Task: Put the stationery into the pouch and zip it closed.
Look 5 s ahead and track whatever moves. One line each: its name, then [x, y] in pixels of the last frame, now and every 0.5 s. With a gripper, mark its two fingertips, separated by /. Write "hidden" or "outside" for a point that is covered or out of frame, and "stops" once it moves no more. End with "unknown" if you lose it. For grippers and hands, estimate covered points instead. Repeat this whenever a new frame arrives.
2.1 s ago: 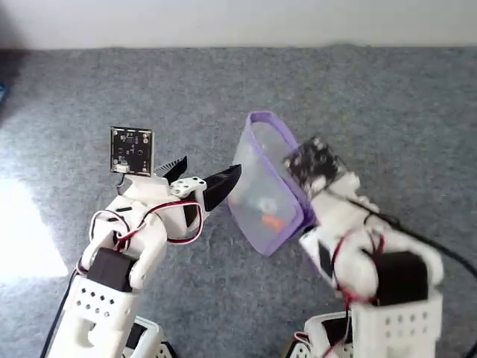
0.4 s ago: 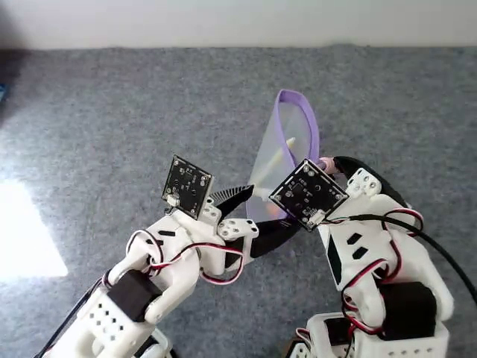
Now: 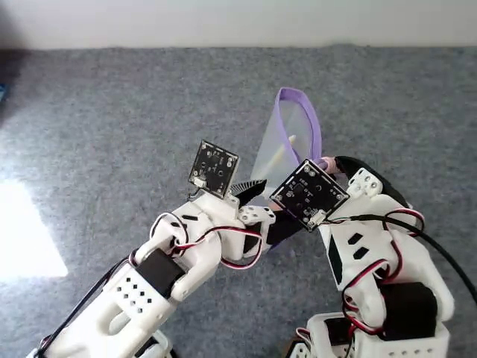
purple-trimmed mesh pouch: [285, 163] [274, 158] [264, 157] [265, 164] [259, 161] [257, 157] [254, 162] [252, 166] [250, 165] [247, 163] [240, 163]
yellow patterned pen: [275, 160] [268, 153] [265, 152] [263, 158] [258, 157] hidden hidden hidden hidden hidden hidden
left gripper: [267, 180]/[310, 220] [233, 170]/[283, 198] [235, 173]/[273, 194] [252, 173]/[283, 200] [245, 169]/[272, 182] [238, 167]/[255, 172] [233, 171]/[247, 174] [230, 174]/[244, 177] [228, 173]/[241, 176] [225, 170]/[238, 173] [221, 168]/[235, 171]
right gripper: [327, 166]/[336, 157] [325, 167]/[335, 157] [304, 171]/[313, 157] [302, 171]/[310, 158] [301, 172]/[309, 158] [307, 162]/[313, 154] [308, 165]/[315, 160] [276, 182]/[298, 169] [252, 184]/[282, 167] [246, 174]/[274, 158] [241, 168]/[256, 155]

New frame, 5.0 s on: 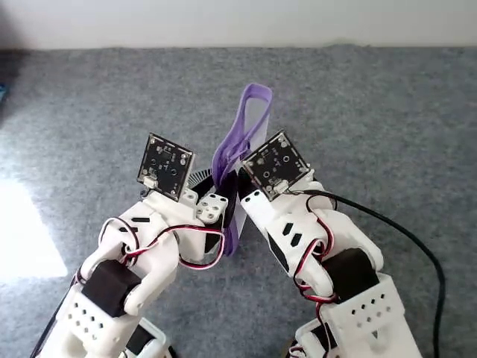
purple-trimmed mesh pouch: [240, 163] [247, 163] [248, 170] [243, 187] [253, 170] [268, 153] [282, 167] [289, 189] stops
green and white glue stick: hidden hidden hidden hidden hidden [241, 168] [254, 162] [265, 175] stops
orange pen: hidden hidden hidden hidden hidden [243, 156] [265, 155] [270, 170] stops
cream and pale blue pen: hidden hidden hidden hidden hidden [280, 160] [282, 173] [289, 197] stops
yellow patterned pen: hidden hidden hidden hidden hidden hidden [259, 189] [267, 204] stops
left gripper: [221, 168]/[235, 171] [230, 176]/[238, 179] [226, 189]/[234, 193] [207, 212]/[215, 217] [175, 211]/[196, 222] [130, 198]/[197, 218] [98, 204]/[166, 201] [88, 213]/[153, 200] [105, 215]/[148, 207] [124, 217]/[143, 214] [133, 220]/[139, 221]
right gripper: [241, 168]/[256, 155] [275, 142]/[283, 135] [301, 128]/[307, 122] [331, 119]/[338, 113] [345, 119]/[352, 114] [357, 143]/[364, 138] [359, 181]/[389, 173] [360, 219]/[427, 213] [358, 229]/[407, 226] [356, 237]/[384, 235] [361, 244]/[374, 243]

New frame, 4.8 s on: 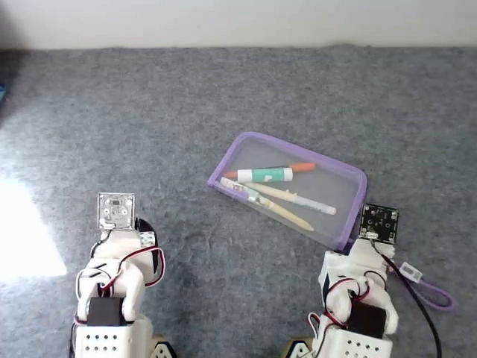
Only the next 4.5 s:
left gripper: [135, 218]/[140, 219] [130, 224]/[136, 225] [126, 231]/[132, 231] [123, 234]/[129, 235] stops
right gripper: [355, 242]/[370, 240] [372, 247]/[380, 248] [377, 249]/[383, 251] stops

